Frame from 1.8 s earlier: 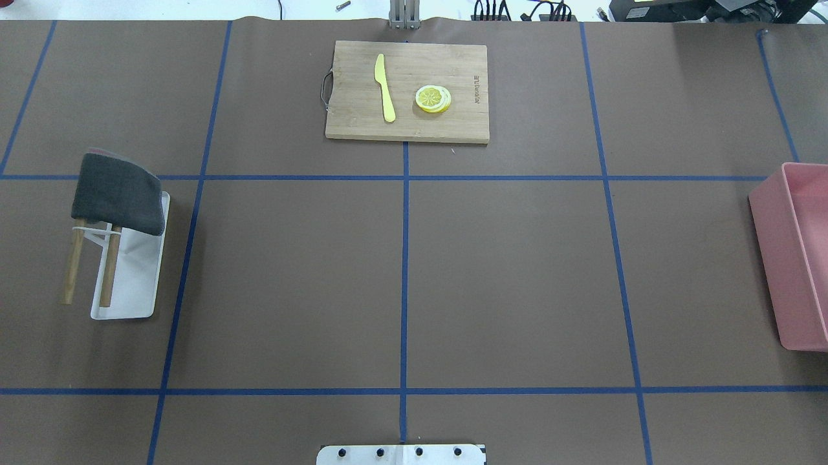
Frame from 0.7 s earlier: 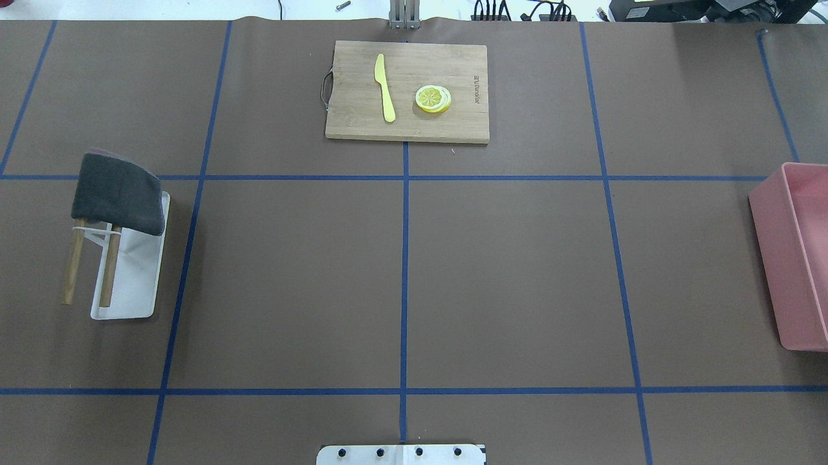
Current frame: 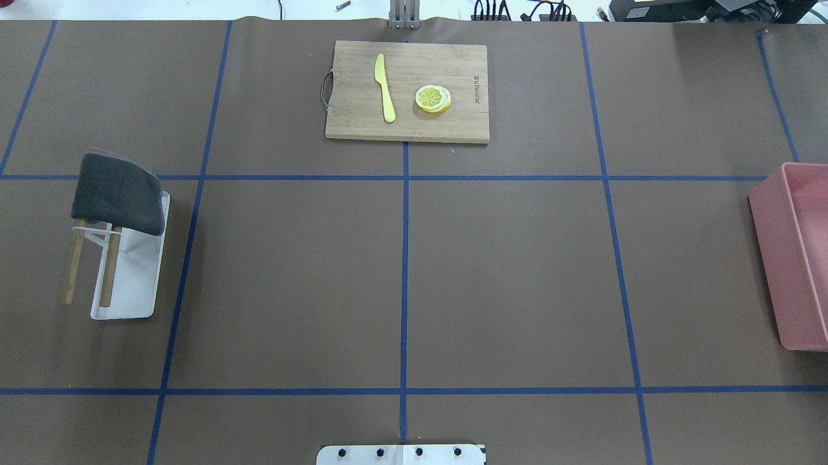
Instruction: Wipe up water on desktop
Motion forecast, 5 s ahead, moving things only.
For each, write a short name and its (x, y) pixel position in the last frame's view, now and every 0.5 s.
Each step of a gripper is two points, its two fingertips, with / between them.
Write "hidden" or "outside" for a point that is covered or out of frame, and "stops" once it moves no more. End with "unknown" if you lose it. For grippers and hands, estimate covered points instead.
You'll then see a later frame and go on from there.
robot's left gripper: outside outside outside outside/(24, 166) (35, 179)/(80, 166) (48, 185)/(89, 174) (58, 188)/(92, 179) (68, 188)/(90, 183) (72, 190)/(91, 185) (83, 189)/(84, 189) (73, 181)/(74, 181)

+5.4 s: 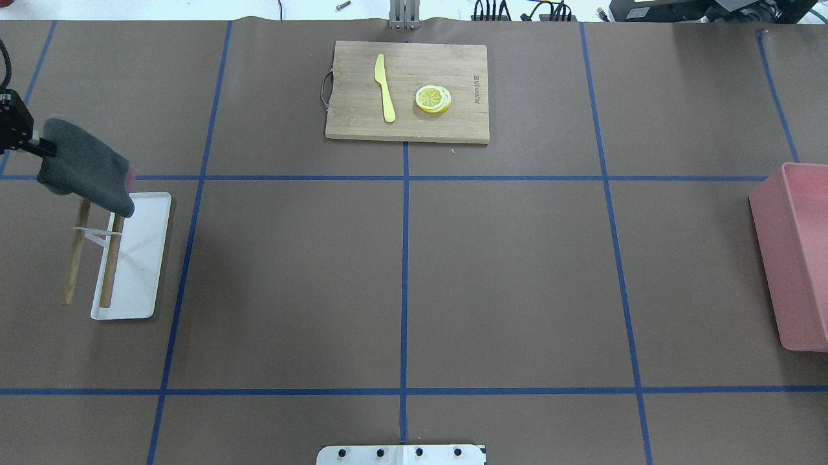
dark gray cloth: (85, 165) (126, 145) (176, 134) (255, 151) (336, 179) (384, 214) (412, 236) (423, 238) (426, 239) (431, 240) (488, 212)
robot's left gripper: (53, 152)/(54, 152) (83, 111)/(84, 109) (167, 110)/(168, 108) (256, 132)/(257, 130) (318, 149)/(319, 148) (374, 191)/(375, 190) (409, 211)/(410, 210) (416, 215)/(417, 213) (414, 215)/(415, 214) (410, 214)/(413, 211) (360, 196)/(391, 157)
robot's right gripper: outside (803, 146)/outside (703, 145)/(738, 123) (601, 153)/(631, 125) (458, 217)/(494, 183) (429, 244)/(466, 207) (426, 251)/(463, 213) (427, 247)/(453, 220) (439, 235)/(441, 234) (443, 234)/(444, 233) (494, 210)/(496, 209)

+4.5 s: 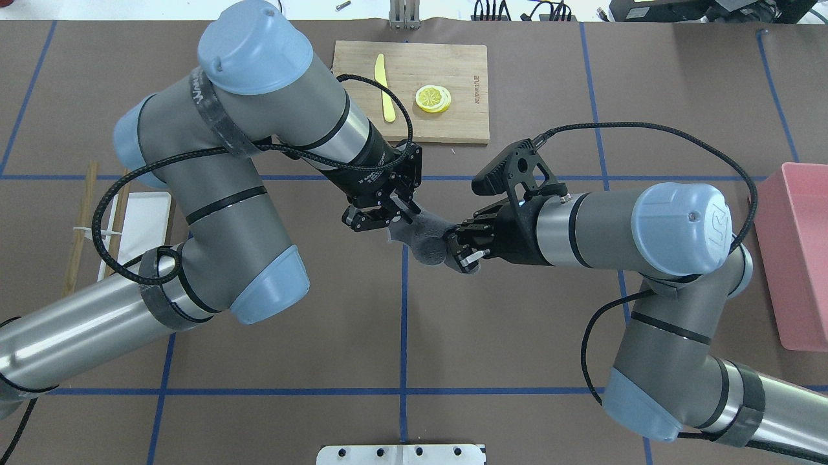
dark gray cloth: (431, 240) (490, 211) (536, 208) (580, 209) (624, 210) (613, 251) (587, 305) (567, 326) (584, 298) (620, 247) (628, 257)
robot's left gripper: (410, 214)/(412, 211) (357, 195)/(389, 153) (284, 156)/(333, 112) (211, 133)/(270, 107) (95, 110)/(165, 104) (54, 111)/(126, 113) (41, 102)/(115, 106) (44, 104)/(117, 107) (50, 104)/(122, 107) stops
robot's right gripper: (444, 234)/(445, 233) (497, 209)/(499, 207) (577, 184)/(578, 183) (643, 175)/(644, 174) (647, 196)/(648, 194) (610, 244)/(612, 243) (561, 307)/(563, 306) (532, 335)/(533, 334) (556, 280)/(558, 279) (612, 224)/(613, 223) (619, 222)/(621, 221)

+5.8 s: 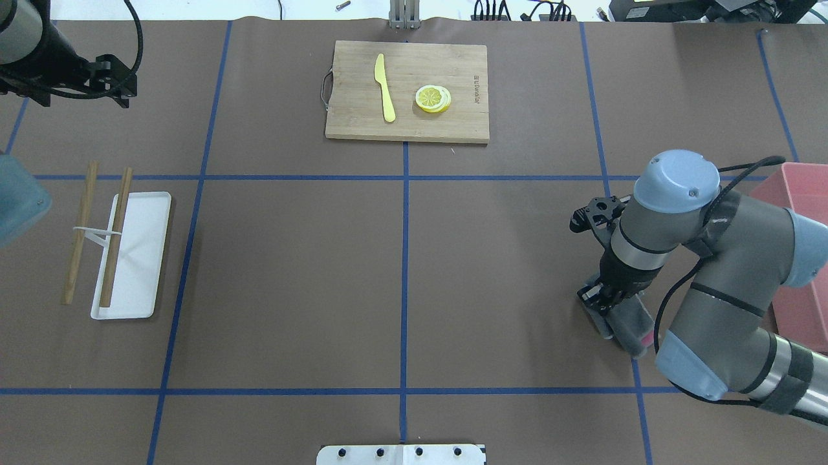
dark gray cloth: (621, 318) (602, 321) (608, 308) (631, 285) (654, 262) (692, 236) (745, 207) hidden hidden (815, 230) (815, 238)
robot's left gripper: (49, 98)/(122, 101) (48, 97)/(122, 99) (52, 98)/(125, 100) (57, 95)/(129, 97) (58, 94)/(130, 96) (58, 96)/(130, 97) (45, 101)/(119, 101) outside/(11, 102) outside outside outside
robot's right gripper: (601, 309)/(603, 308) (580, 330)/(582, 329) (577, 268)/(579, 268) (619, 239)/(620, 238) (657, 242)/(658, 241) (676, 222)/(677, 222) (781, 181)/(783, 181) outside outside outside outside

